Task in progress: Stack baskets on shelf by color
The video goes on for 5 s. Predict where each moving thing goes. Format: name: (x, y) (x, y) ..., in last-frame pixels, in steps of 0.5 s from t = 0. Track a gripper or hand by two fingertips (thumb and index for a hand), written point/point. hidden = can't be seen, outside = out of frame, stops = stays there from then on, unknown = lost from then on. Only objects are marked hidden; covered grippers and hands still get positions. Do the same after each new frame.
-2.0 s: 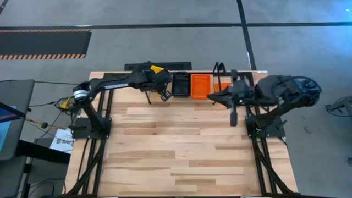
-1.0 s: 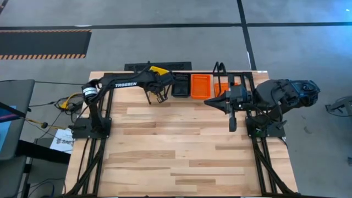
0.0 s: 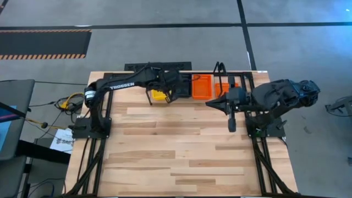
robot's left gripper: (169, 85)/(169, 85) (151, 88)/(151, 88) (128, 92)/(128, 92) (126, 97)/(126, 97) stops
robot's right gripper: (206, 104)/(206, 103) (218, 89)/(218, 89) (235, 83)/(235, 83) (235, 76)/(236, 75) (238, 76)/(239, 75) (243, 92)/(246, 91) (236, 105)/(240, 102) (236, 109)/(238, 105) (238, 97)/(242, 96) (230, 84)/(235, 82) (233, 100)/(239, 97)

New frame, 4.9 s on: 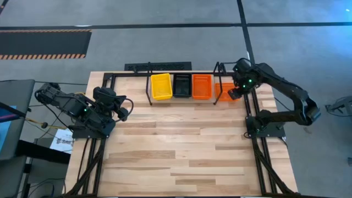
robot's right gripper: (234, 97)/(240, 94) (233, 103)/(237, 98) (234, 104)/(236, 98) (236, 97)/(241, 93) (238, 96)/(244, 95) (235, 103)/(241, 103) (231, 104)/(237, 103) (234, 95)/(239, 95) (239, 92)/(245, 92) (235, 96)/(241, 95) (239, 99)/(239, 99)

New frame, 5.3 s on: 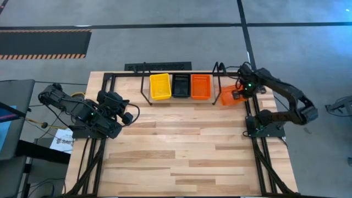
orange basket: (234, 95) (238, 101) (225, 89) (208, 83) (197, 76) (200, 77) (202, 78) (204, 80) stops
human hand: outside outside outside outside outside (229, 196)/(232, 188) (232, 195)/(234, 185) (233, 195)/(235, 185) (233, 195)/(235, 185) (229, 193)/(230, 182) (229, 192)/(230, 181)
robot's right gripper: (245, 98)/(245, 98) (249, 106)/(249, 106) (231, 93)/(231, 93) (219, 77)/(219, 77) (204, 68)/(204, 68) (204, 68)/(204, 68) (207, 66)/(207, 66) (207, 66)/(207, 66) (210, 73)/(210, 73) (208, 72)/(208, 72) (206, 71)/(206, 71)

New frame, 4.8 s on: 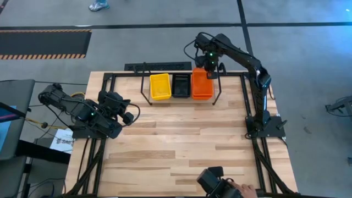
human hand: (228, 192)/(229, 181) (230, 192)/(231, 180) (230, 190)/(231, 179) (228, 189)/(229, 177) (224, 188)/(225, 176) (219, 190)/(219, 177) (220, 195)/(223, 184) outside outside outside outside
robot's right gripper: (207, 72)/(207, 72) (207, 70)/(207, 70) (208, 75)/(208, 75) (206, 74)/(206, 73) (205, 73)/(205, 71) (203, 72)/(203, 67) (201, 70)/(201, 63) (198, 68)/(200, 62) (193, 69)/(197, 65) (195, 68)/(195, 68) (198, 69)/(198, 69)

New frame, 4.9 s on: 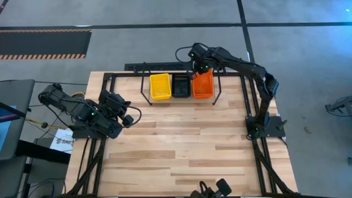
robot's right gripper: (198, 70)/(198, 70) (199, 71)/(199, 71) (194, 77)/(194, 77) (199, 75)/(199, 75) (206, 80)/(206, 80) (208, 74)/(208, 74) (205, 75)/(205, 75) (187, 82)/(187, 82) (182, 90)/(182, 90) (183, 99)/(183, 99) (183, 98)/(183, 98)

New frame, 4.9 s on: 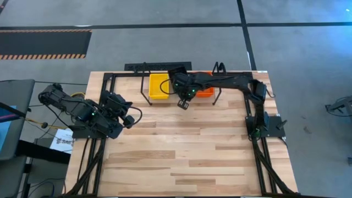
black basket: (179, 80) (179, 79) (180, 80) (180, 82) (180, 83) (179, 85) stops
robot's right gripper: (184, 98)/(184, 98) (176, 84)/(176, 84) (181, 84)/(181, 84) (182, 89)/(182, 89) (180, 90)/(180, 90) (175, 95)/(175, 95) (172, 94)/(172, 94) (181, 89)/(181, 89) (182, 92)/(182, 92) (176, 97)/(176, 97) (177, 86)/(177, 86)

